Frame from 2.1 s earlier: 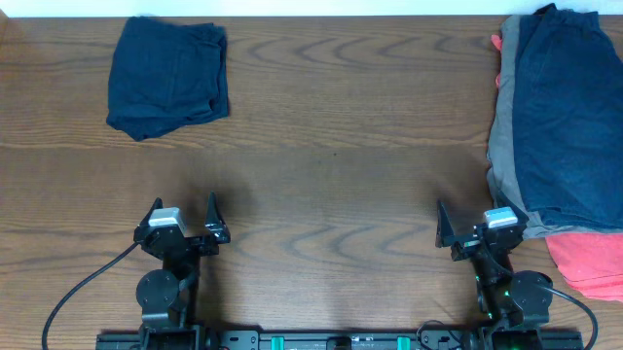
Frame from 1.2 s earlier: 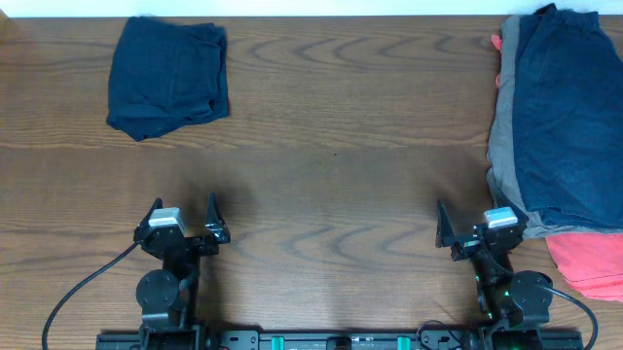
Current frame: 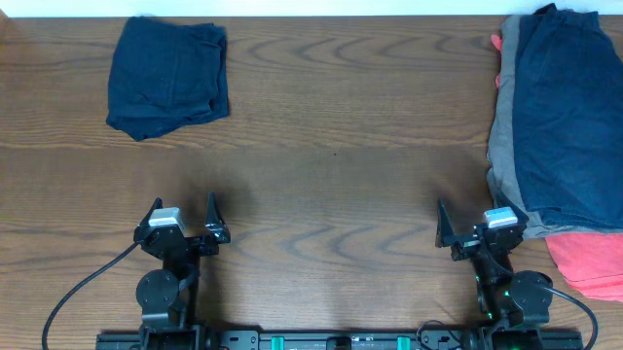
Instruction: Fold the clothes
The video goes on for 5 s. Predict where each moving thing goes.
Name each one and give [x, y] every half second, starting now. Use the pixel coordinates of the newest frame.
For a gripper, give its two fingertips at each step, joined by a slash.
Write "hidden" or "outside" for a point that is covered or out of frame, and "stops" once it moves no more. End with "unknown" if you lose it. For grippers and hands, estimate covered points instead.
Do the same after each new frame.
robot's left gripper: [162, 200]/[212, 194] [162, 200]/[212, 194] [162, 200]/[212, 194] [162, 200]/[212, 194] [160, 198]/[211, 192] [153, 190]/[207, 186] [155, 173]/[210, 170] [160, 161]/[213, 156] [192, 174]/[237, 168] [194, 167]/[239, 162] [194, 162]/[238, 156]
robot's right gripper: [439, 201]/[493, 189] [439, 201]/[493, 189] [442, 199]/[496, 189] [446, 195]/[501, 186] [452, 189]/[511, 180] [458, 186]/[521, 176] [456, 143]/[519, 128] [428, 109]/[479, 92] [411, 121]/[455, 105] [494, 92]/[544, 93] [536, 98]/[576, 106]

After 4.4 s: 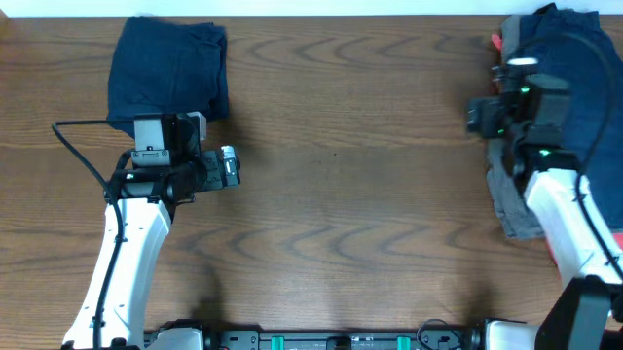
navy blue shorts: [569, 121] [569, 121] [569, 121] [569, 121] [569, 121] [569, 121] [571, 118] [522, 125] [433, 140] [376, 151] [373, 157]
robot's left gripper: [194, 167]/[239, 162] [194, 162]/[238, 156] [194, 162]/[238, 156] [194, 164]/[239, 158] [195, 164]/[239, 158] [195, 164]/[239, 158] [195, 164]/[238, 158] [196, 163]/[238, 158] [181, 163]/[224, 155] [177, 164]/[220, 155] [226, 106]/[269, 106]
robot's right gripper: [477, 97]/[527, 95] [542, 92]/[585, 100] [520, 117]/[552, 124] [510, 113]/[541, 121] [507, 114]/[534, 120] [520, 119]/[533, 122] [540, 109]/[540, 109] [497, 94]/[497, 94] [363, 108]/[363, 108] [346, 137]/[367, 129] [373, 135]/[405, 131]

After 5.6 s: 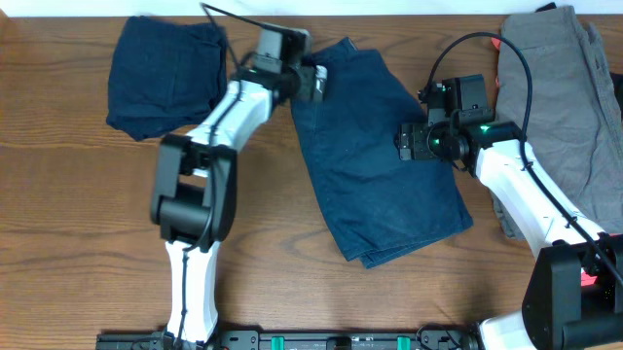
navy blue shorts: [373, 157] [373, 157] [373, 157] [352, 141] [319, 117] [320, 117] [322, 113] [319, 109] [325, 101] [346, 86] [311, 102]
robot's left gripper: [287, 75]/[325, 81] [289, 79]/[323, 85] [303, 79]/[308, 80] [290, 49]/[291, 49] [282, 18]/[283, 18] [282, 18]/[283, 18] [276, 10]/[277, 10] outside outside outside [137, 9]/[139, 9]
robot's right gripper: [396, 140]/[433, 138] [402, 139]/[435, 137] [407, 136]/[430, 135] [396, 139]/[414, 137] [325, 157]/[351, 143] [275, 155]/[303, 136] [278, 143]/[293, 137] [324, 130]/[324, 130] [364, 115]/[364, 115] [467, 32]/[467, 32] [606, 36]/[606, 36]

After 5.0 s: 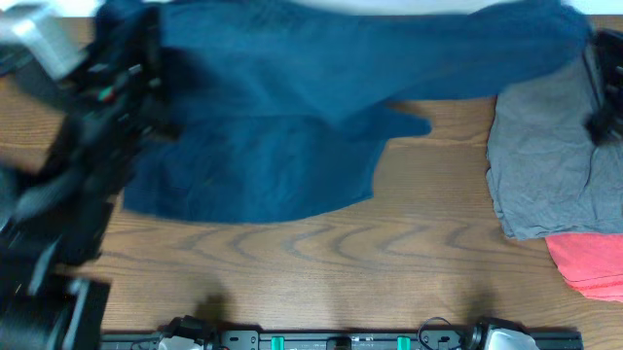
navy blue shorts: [311, 102] [166, 153] [201, 108] [242, 93] [234, 98] [230, 100] [231, 100] [227, 97] [230, 95] [234, 94] [254, 82]
robot's left gripper: [137, 9]/[139, 9] [120, 27]/[122, 27] outside outside outside outside outside outside outside outside outside
robot's right gripper: [606, 36]/[606, 36] [597, 85]/[609, 83] [454, 88]/[485, 67] [337, 93]/[354, 67] [251, 121]/[270, 92] [244, 137]/[263, 109] [243, 150]/[264, 121] [222, 148]/[247, 126] [241, 142]/[261, 131] [275, 130]/[275, 130] [352, 65]/[352, 65]

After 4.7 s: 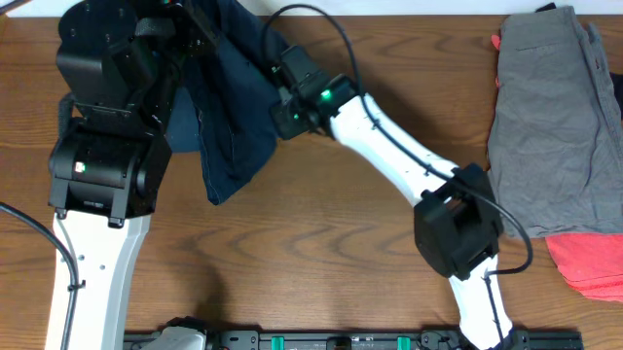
navy blue shorts: [234, 92] [268, 76] [380, 109] [405, 150] [374, 148] [344, 140] [335, 130] [333, 126] stops
robot's left gripper: outside outside [318, 15]/[320, 16] [346, 70]/[348, 71] [279, 65]/[280, 65] [275, 55]/[277, 55] [268, 37]/[270, 37] [246, 39]/[289, 33] [212, 54]/[260, 51] [223, 75]/[269, 74] [223, 75]/[269, 74]
robot's right gripper: [287, 117]/[287, 117] [432, 35]/[432, 35] [590, 67]/[590, 67] [606, 107]/[606, 107] [515, 69]/[515, 69] [469, 65]/[469, 65] [435, 48]/[435, 48] [392, 38]/[431, 32] [422, 37]/[463, 35] [413, 39]/[433, 42] [406, 49]/[426, 55]

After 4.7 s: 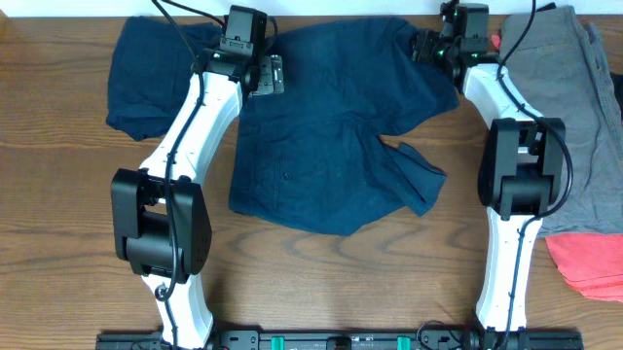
navy blue shorts: [333, 125] [332, 125] [332, 125] [355, 117] [355, 119] [355, 119] [355, 119] [355, 119] [356, 119] [362, 119] [376, 123]
robot's left gripper: [223, 75]/[269, 74] [223, 76]/[269, 74] [223, 76]/[269, 74] [223, 76]/[269, 74] [223, 76]/[269, 74] [221, 87]/[266, 86] [202, 124]/[251, 126] [180, 133]/[230, 130] [182, 132]/[231, 128] [186, 141]/[234, 137] [187, 137]/[234, 132]
robot's right gripper: [412, 40]/[431, 45] [398, 49]/[418, 56] [406, 53]/[406, 53] [441, 51]/[441, 51] [462, 41]/[462, 41] [440, 73]/[462, 75] [418, 104]/[444, 105] [404, 173]/[432, 170] [412, 215]/[433, 213] [443, 188]/[443, 188] [479, 125]/[493, 127]

